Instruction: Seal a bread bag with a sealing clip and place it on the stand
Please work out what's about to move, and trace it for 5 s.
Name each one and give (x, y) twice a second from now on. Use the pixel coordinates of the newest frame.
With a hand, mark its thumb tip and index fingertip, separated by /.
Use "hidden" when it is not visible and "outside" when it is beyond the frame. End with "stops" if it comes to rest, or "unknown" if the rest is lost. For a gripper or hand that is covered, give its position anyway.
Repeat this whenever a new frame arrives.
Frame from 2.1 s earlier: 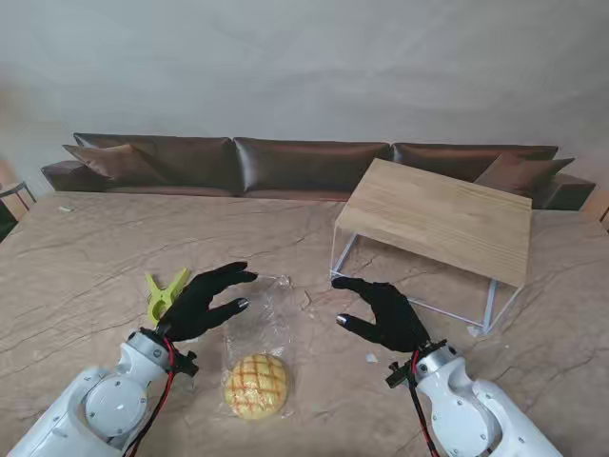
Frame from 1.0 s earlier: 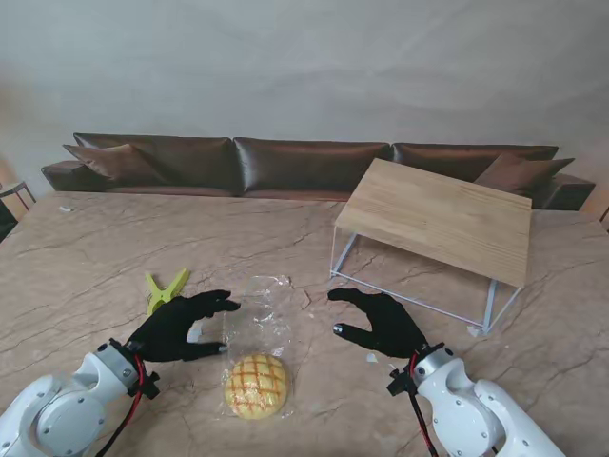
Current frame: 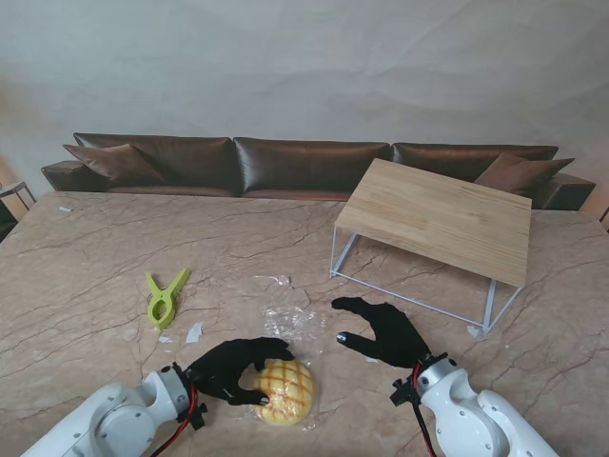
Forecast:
bread in clear plastic bag: (287, 371) (291, 367) (293, 365) (293, 365) (296, 358) (302, 341) (305, 336) (307, 332) stops
left hand: (268, 400)/(293, 358) (271, 379)/(288, 337) (262, 363)/(275, 320) (248, 352)/(259, 310) (248, 343)/(255, 303) (259, 321)/(259, 283) (280, 314)/(283, 281) (290, 307)/(289, 286) (295, 302)/(292, 288) (293, 303)/(293, 289) (290, 304)/(295, 290)
right hand: (337, 337)/(332, 304) (331, 337)/(338, 317) (320, 329)/(333, 318) (307, 322)/(316, 312) (310, 317)/(307, 309) (316, 300)/(310, 290) (317, 296)/(311, 284) (319, 298)/(313, 274) (319, 308)/(320, 266) (326, 314)/(322, 282) (323, 298)/(318, 281)

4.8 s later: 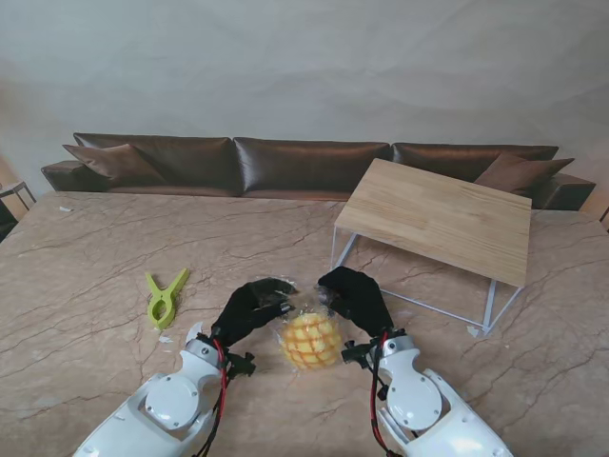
left hand: (291, 306)/(296, 289) (287, 300)/(294, 292) (290, 300)/(294, 289) (278, 304)/(295, 279) (261, 289)/(283, 272) (276, 284)/(291, 272) (290, 314)/(303, 289) (292, 315)/(298, 296) (293, 314)/(297, 298) stops
right hand: (324, 297)/(319, 282) (323, 300)/(317, 280) (320, 301)/(317, 288) (328, 301)/(321, 297) (334, 302)/(325, 302) (335, 305)/(324, 307) (334, 307)/(323, 308) (335, 305)/(322, 308) (334, 301)/(330, 280) (311, 316)/(307, 272) (315, 311)/(310, 291)

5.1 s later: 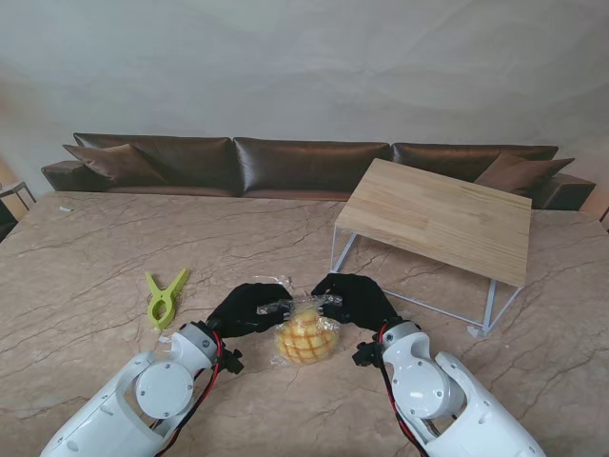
left hand: (288, 315)/(292, 300) (285, 315)/(291, 298) (207, 281)/(220, 265) (145, 283)/(177, 265) (138, 291)/(161, 278) (144, 313)/(152, 293) (143, 319)/(145, 288) (149, 326)/(154, 289) (157, 329)/(166, 291) (164, 329)/(177, 293) (167, 316)/(181, 292)
right hand: (318, 309)/(312, 294) (314, 304)/(308, 293) (315, 303)/(309, 293) (312, 303)/(306, 293) (308, 304)/(302, 294) (305, 304)/(298, 295) stops

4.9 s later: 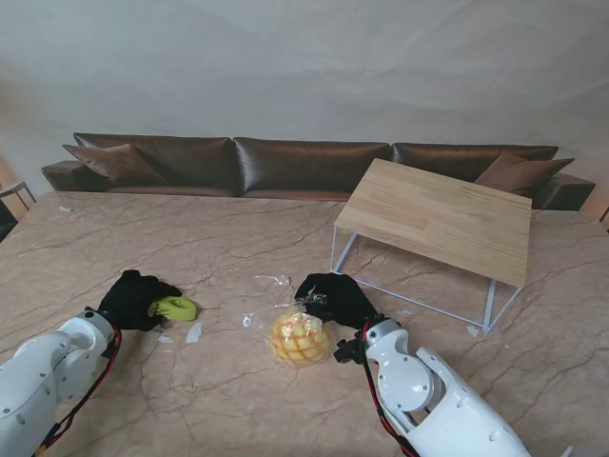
green sealing clip: (167, 307) (171, 292) (168, 285) (168, 291) (167, 291) (173, 285) (176, 289) (178, 285) (181, 278) (178, 287) (164, 298)
left hand: (166, 319)/(181, 294) (174, 303)/(184, 283) (177, 298)/(181, 278) (172, 307)/(178, 282) (176, 308)/(177, 281) (180, 303)/(180, 275) (179, 308)/(179, 281) (181, 304)/(177, 276) (184, 298)/(175, 269) (179, 306)/(171, 278) (165, 317)/(157, 289)

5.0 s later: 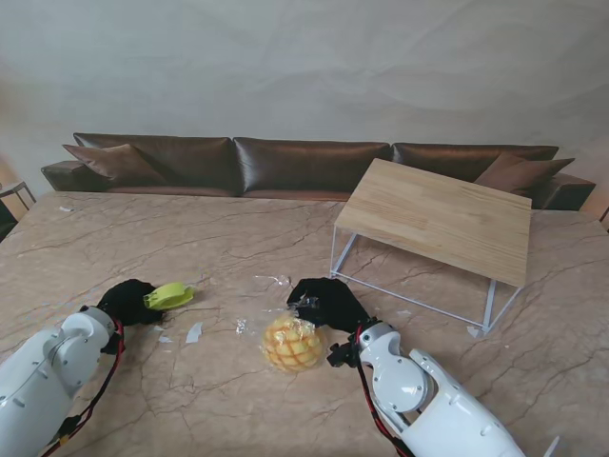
green sealing clip: (164, 298) (173, 300) (197, 285) (217, 285) (233, 287) (243, 297) (249, 307) (257, 316) (257, 318) (256, 314) (255, 297)
left hand: (165, 317)/(157, 289) (172, 317)/(171, 290) (191, 299)/(199, 272) (206, 295)/(220, 268) (217, 296)/(236, 269) (224, 304)/(248, 277) (228, 311)/(253, 285) (233, 319)/(260, 291) (242, 325)/(270, 293) (252, 333)/(277, 290) (240, 316)/(249, 268)

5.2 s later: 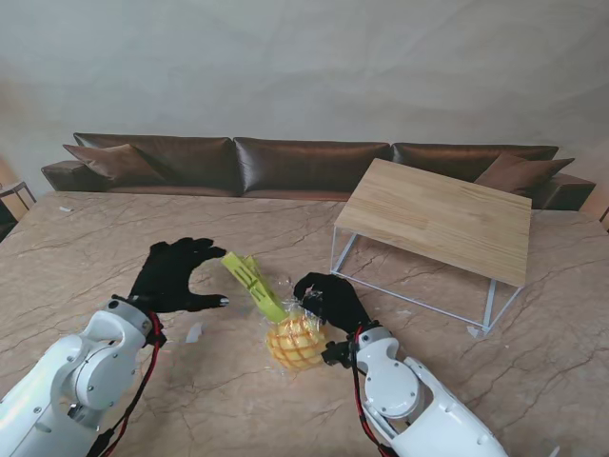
bread in clear plastic bag: (296, 336) (307, 306) (351, 245) (396, 213) (421, 222) (434, 219) stops
green sealing clip: (254, 286) (266, 250) (320, 180) (381, 149) (416, 168) (430, 170) stops
left hand: (228, 301)/(226, 252) (213, 309)/(208, 269) (212, 307)/(206, 269) (213, 306)/(206, 270) (216, 306)/(210, 271) (222, 308)/(216, 273) (226, 305)/(221, 272) (236, 289)/(231, 260) (243, 284)/(241, 257) (250, 291)/(252, 261) (253, 297)/(255, 267)
right hand: (301, 301)/(295, 293) (314, 272)/(307, 262) (366, 209)/(361, 198) (419, 178)/(415, 165) (447, 192)/(446, 180) (462, 192)/(463, 181) (456, 196)/(477, 175) (430, 198)/(446, 167) (375, 250)/(382, 200) (347, 294)/(349, 244) (339, 309)/(338, 263)

